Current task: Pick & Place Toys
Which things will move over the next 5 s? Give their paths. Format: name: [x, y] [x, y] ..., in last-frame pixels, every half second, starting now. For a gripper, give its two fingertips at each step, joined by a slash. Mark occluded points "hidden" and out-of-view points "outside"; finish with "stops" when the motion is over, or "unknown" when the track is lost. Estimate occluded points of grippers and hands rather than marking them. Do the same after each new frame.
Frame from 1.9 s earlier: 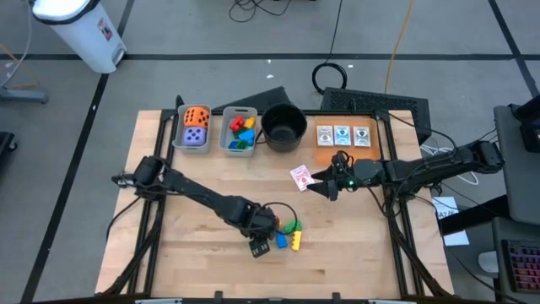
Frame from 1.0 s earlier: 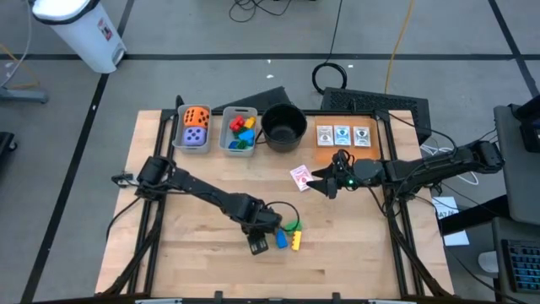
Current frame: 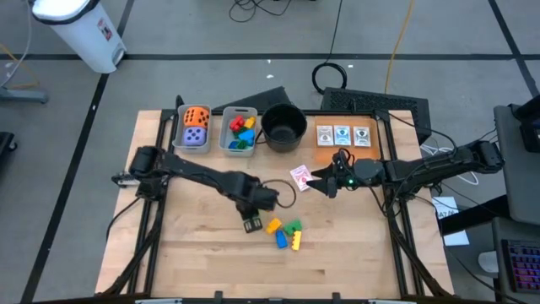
green toy block: hidden [240, 153] [232, 132] stops
robot's left gripper: [248, 210]/[249, 214] [234, 156]/[237, 159] [225, 131]/[229, 133] [233, 133]/[236, 134] [231, 135]/[235, 136] [230, 135]/[239, 137] [248, 134]/[255, 140] [270, 179]/[274, 190] [273, 194]/[277, 206] [261, 201]/[264, 214] [239, 178]/[240, 191]
robot's right gripper: [306, 182]/[311, 174] [306, 182]/[311, 174] [306, 182]/[310, 173] [306, 182]/[310, 174] [306, 183]/[311, 174] [306, 183]/[311, 174] [306, 182]/[310, 173] [307, 192]/[308, 181] [302, 221]/[303, 205] [290, 223]/[291, 204] [290, 227]/[290, 210]

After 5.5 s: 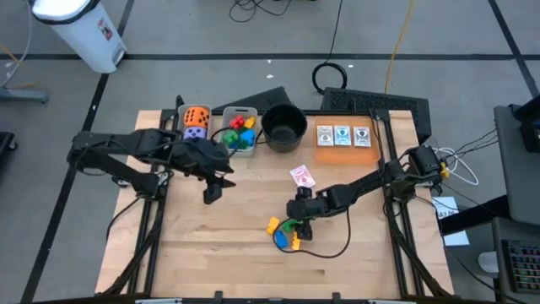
green toy block: [291, 225] [293, 217] [294, 208] [295, 201] [297, 195] [298, 195] [299, 197] [299, 197] [299, 198] [296, 194] [277, 173]
robot's left gripper: [234, 173]/[236, 185] [243, 178]/[247, 189] [258, 194]/[264, 205] [275, 190]/[281, 202] [292, 182]/[293, 196] [297, 184]/[299, 197] [298, 188]/[300, 196] [298, 191]/[299, 197] [298, 192]/[298, 196] [296, 193]/[297, 198] [295, 187]/[295, 191]
robot's right gripper: [293, 223]/[294, 207] [294, 219]/[294, 213] [294, 217]/[295, 213] [304, 194]/[304, 190] [301, 194]/[301, 190] stops

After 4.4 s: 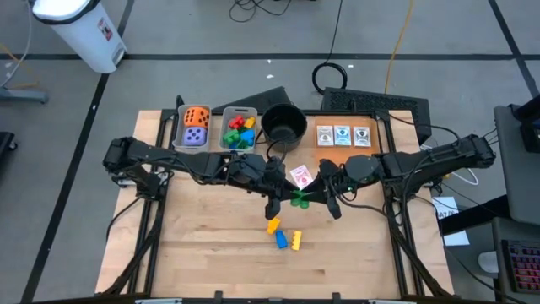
green toy block: [300, 198] [280, 177] [261, 156] [244, 134] [242, 130] [244, 131] hidden hidden hidden [244, 132] [244, 132]
robot's left gripper: [298, 192]/[298, 196] [296, 191]/[297, 195] [269, 155]/[270, 159] [240, 122]/[243, 124] [245, 121]/[247, 123] [244, 123]/[248, 126] [242, 116]/[249, 123] [255, 158]/[260, 165] [273, 206]/[277, 214] [279, 232]/[283, 239] [277, 232]/[281, 240]
robot's right gripper: [302, 199]/[301, 193] [301, 198]/[299, 191] [302, 191]/[301, 184] [300, 177]/[301, 171] [299, 165]/[301, 159] [301, 171]/[303, 167] [298, 170]/[301, 166] [300, 188]/[300, 184] [311, 222]/[310, 216] [320, 237]/[317, 230] [311, 251]/[304, 238]

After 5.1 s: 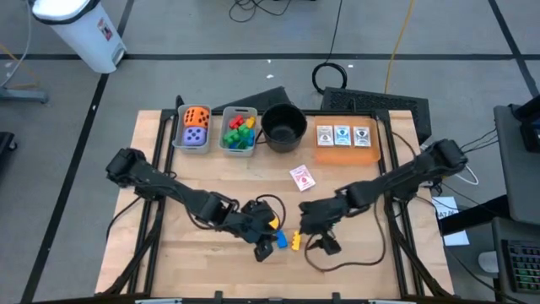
long yellow toy block: [296, 240] [296, 240] [295, 241] [294, 244] [293, 245] [293, 247] [293, 247] [293, 247] [293, 246] [292, 243] [282, 225]
robot's left gripper: [275, 231]/[279, 240] [250, 223]/[250, 233] [242, 218]/[241, 230] [244, 210]/[245, 221] [244, 210]/[245, 221] [244, 211]/[245, 222] [242, 212]/[242, 223] [239, 215]/[240, 226] [239, 215]/[240, 226] [239, 215]/[240, 226] [241, 211]/[242, 222]
robot's right gripper: [308, 250]/[300, 236] [301, 244]/[292, 230] [300, 241]/[291, 229] [297, 238]/[293, 233] [296, 238]/[295, 236] [297, 244]/[295, 234] [288, 246]/[291, 238] [293, 247]/[299, 239] [291, 249]/[298, 242] [293, 248]/[296, 244] [278, 233]/[280, 229]

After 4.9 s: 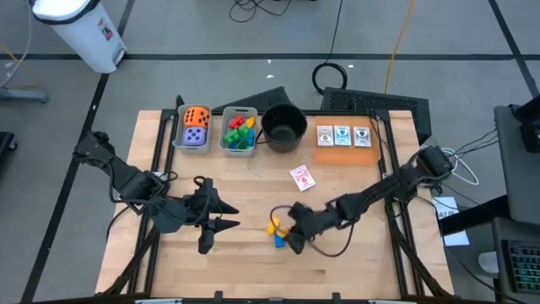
long yellow toy block: [283, 235] [276, 186] [279, 172] [280, 175] [281, 178] [282, 181] [282, 183] [278, 183] [257, 153] [241, 124] [241, 120]
robot's left gripper: [240, 213]/[241, 224] [252, 193]/[255, 202] [277, 177]/[280, 185] [291, 180]/[292, 188] [293, 185]/[292, 195] [292, 190]/[290, 200] [291, 195]/[289, 202] [290, 194]/[288, 201] [267, 162]/[267, 168] [244, 132]/[247, 135] [242, 128]/[246, 129]
robot's right gripper: [283, 239]/[286, 235] [274, 190]/[275, 186] [278, 175]/[277, 171] [279, 177]/[278, 173] [280, 181]/[278, 176] [280, 183]/[278, 179] [280, 185]/[278, 179] [284, 177]/[279, 168] [300, 149]/[294, 140] [288, 165]/[287, 156] [287, 170]/[289, 160]

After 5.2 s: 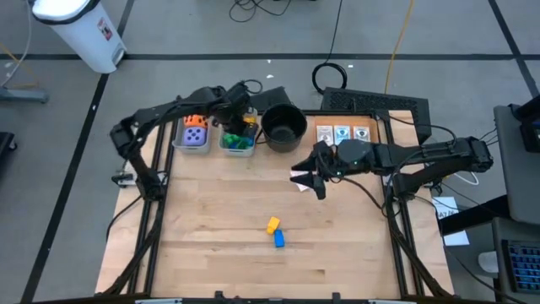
long yellow toy block: [243, 122] [242, 130] stops
robot's left gripper: [244, 135]/[247, 136] [239, 143]/[243, 145] [233, 144]/[238, 147] [231, 142]/[240, 146] [239, 132]/[244, 137] [259, 174]/[262, 183] [256, 207]/[257, 219] [255, 209]/[256, 221] [256, 206]/[257, 218] stops
robot's right gripper: [290, 178]/[292, 168] [291, 179]/[293, 170] [292, 180]/[293, 170] [292, 180]/[293, 170] [291, 178]/[293, 168] [289, 180]/[291, 173] [291, 178]/[298, 172] [296, 180]/[304, 173] [297, 173]/[306, 166] [295, 181]/[309, 171] [298, 183]/[312, 174]

